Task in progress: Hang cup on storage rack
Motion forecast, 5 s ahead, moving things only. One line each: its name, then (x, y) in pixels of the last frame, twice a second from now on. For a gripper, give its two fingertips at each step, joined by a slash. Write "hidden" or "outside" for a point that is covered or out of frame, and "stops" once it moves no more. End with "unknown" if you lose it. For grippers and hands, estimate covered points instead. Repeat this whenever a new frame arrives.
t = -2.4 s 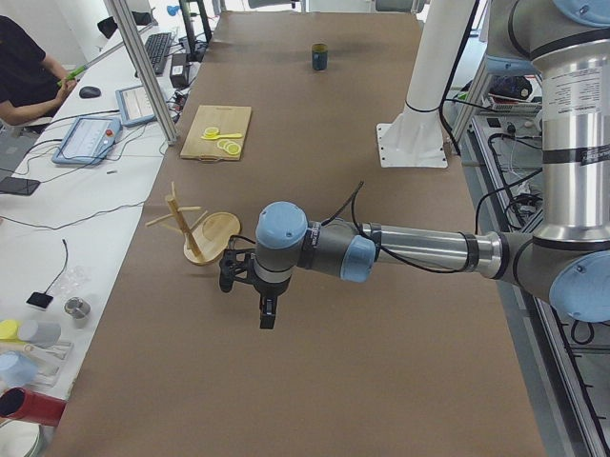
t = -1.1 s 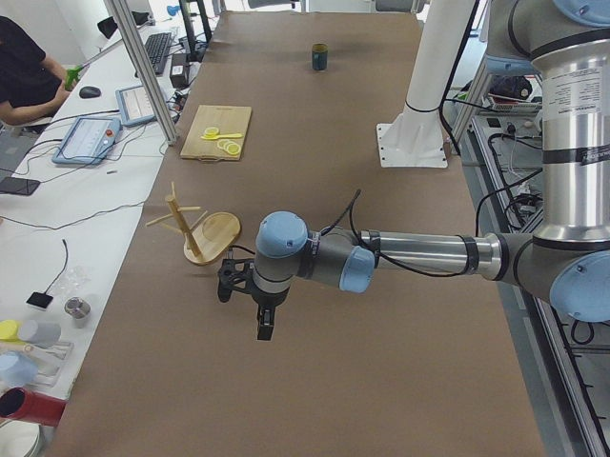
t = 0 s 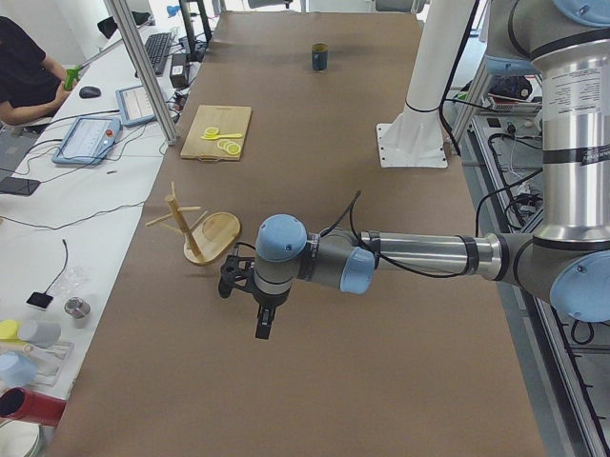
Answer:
dark teal mug: (319, 57) (319, 57) (319, 57) (319, 57) (319, 57) (319, 57) (317, 54) (315, 50) (309, 49) (293, 54) (278, 58)
robot's left gripper: (263, 332)/(270, 298) (263, 324)/(271, 290) (264, 321)/(271, 286) (265, 319)/(272, 285) (266, 322)/(273, 287) (266, 322)/(273, 288) (265, 321)/(273, 287) (266, 322)/(273, 288) (261, 319)/(267, 285) (250, 315)/(255, 280) (243, 307)/(249, 273)
robot's right gripper: (288, 11)/(292, 5) (287, 24)/(292, 17) (303, 26)/(310, 20) (316, 34)/(324, 28) (318, 45)/(327, 39) (320, 50)/(329, 44) (321, 53)/(328, 48) (324, 52)/(324, 52) (314, 38)/(314, 38) (288, 25)/(288, 25) (275, 45)/(275, 44)

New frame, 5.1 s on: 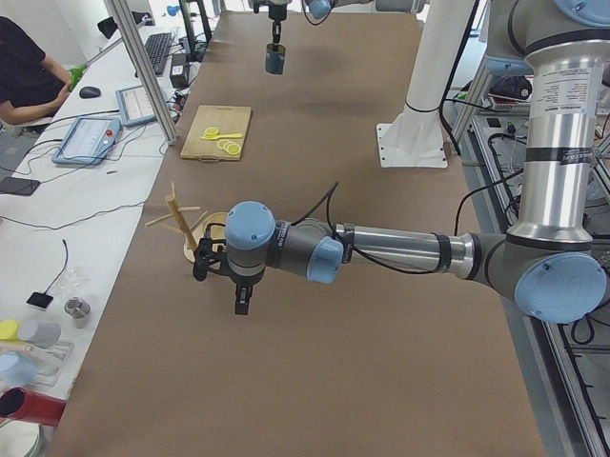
dark teal mug: (274, 59) (278, 83) (282, 107) (285, 127) (287, 131) (290, 134) hidden hidden hidden hidden hidden
robot's left gripper: (243, 306)/(248, 272) (243, 305)/(248, 270) (244, 303)/(248, 269) (245, 303)/(249, 269) (245, 304)/(249, 269) (247, 293)/(251, 258) (266, 236)/(269, 203) (274, 167)/(285, 139) (272, 153)/(286, 132) (281, 150)/(295, 133) (290, 152)/(304, 137)
robot's right gripper: (275, 53)/(275, 53) (278, 87)/(277, 87) (278, 108)/(277, 107) (284, 119)/(284, 119) (289, 123)/(289, 123) (289, 125)/(289, 120) (285, 119)/(287, 110) (275, 108)/(279, 100) (267, 98)/(272, 91) (263, 86)/(269, 79) (258, 67)/(265, 60)

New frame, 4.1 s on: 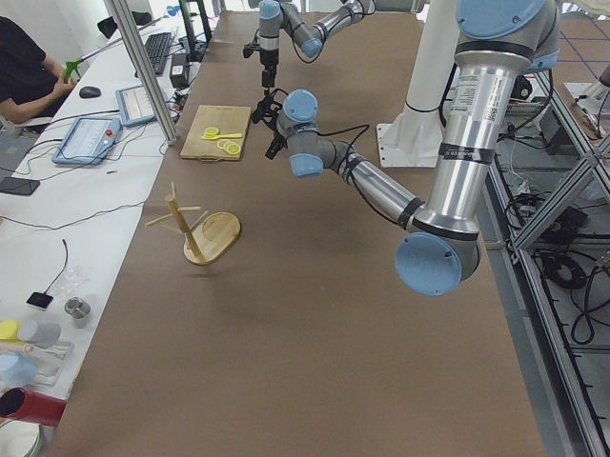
dark teal mug: hidden hidden (289, 133) (289, 133) (289, 133) (288, 133) (288, 133) (287, 131) (284, 127) (272, 121) (250, 113)
robot's left gripper: (272, 154)/(285, 134) (285, 149)/(299, 132) (292, 154)/(306, 139) (293, 151)/(307, 136) (293, 145)/(307, 131) (294, 141)/(303, 132) (291, 138)/(298, 131) (289, 139)/(296, 132) (290, 136)/(295, 132) (290, 128)/(293, 125) (277, 120)/(280, 116)
robot's right gripper: (267, 97)/(271, 89) (261, 82)/(268, 74) (258, 63)/(264, 55) (262, 40)/(266, 31) (269, 26)/(274, 18) (274, 23)/(279, 16) (277, 23)/(282, 16) (278, 22)/(283, 16) (277, 21)/(282, 15) (280, 16)/(285, 11) (294, 15)/(299, 9)

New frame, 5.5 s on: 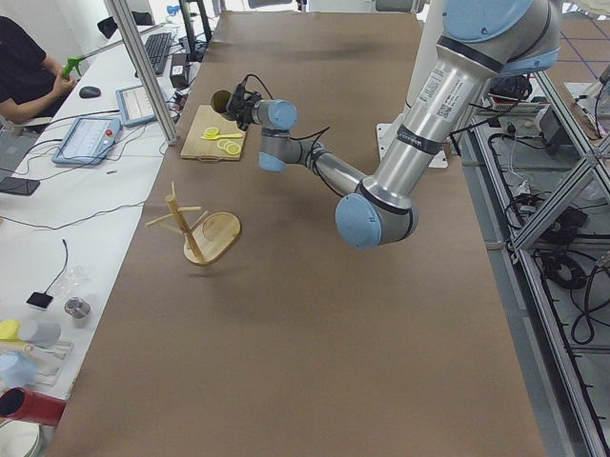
dark teal mug: (225, 105) (217, 111) (209, 118) (203, 126) (198, 135) (194, 144) (187, 154) (181, 164) (181, 171) (180, 178) (181, 183)
robot's left gripper: (238, 113)/(241, 108) (223, 116)/(224, 110) (224, 126)/(224, 120) (217, 133)/(215, 128) (209, 139)/(207, 135) (210, 147)/(208, 144) (206, 158)/(203, 155) (199, 167)/(197, 164) (198, 172)/(195, 169) (199, 181)/(196, 178) (199, 184)/(196, 182)

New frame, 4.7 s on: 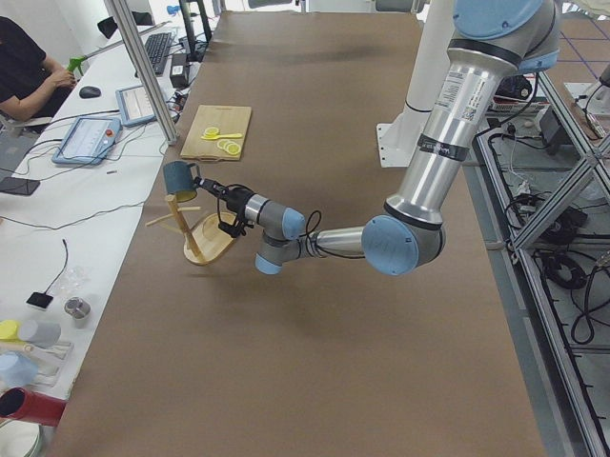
dark teal mug: (180, 181) (181, 185) (180, 189) (174, 193) stops
robot's left gripper: (199, 182)/(196, 180) (200, 186)/(197, 184) (200, 189)/(197, 187) (208, 199)/(198, 192) (216, 195)/(203, 185) (235, 188)/(223, 177) (252, 128)/(245, 112) (239, 76)/(240, 45) (197, 87)/(209, 46) (160, 100)/(173, 62) (152, 169)/(160, 141)

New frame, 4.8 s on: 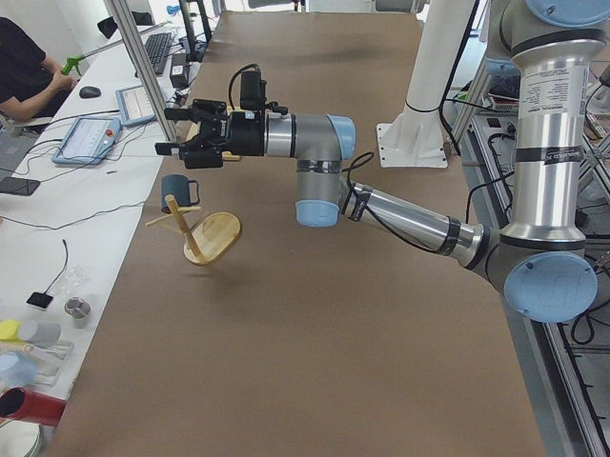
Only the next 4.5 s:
robot's left gripper: (155, 148)/(163, 117) (142, 219)/(153, 189) (160, 304)/(173, 264) (199, 305)/(206, 267) (236, 287)/(241, 255) (259, 310)/(265, 278) (268, 321)/(275, 288) (267, 319)/(273, 285) stops

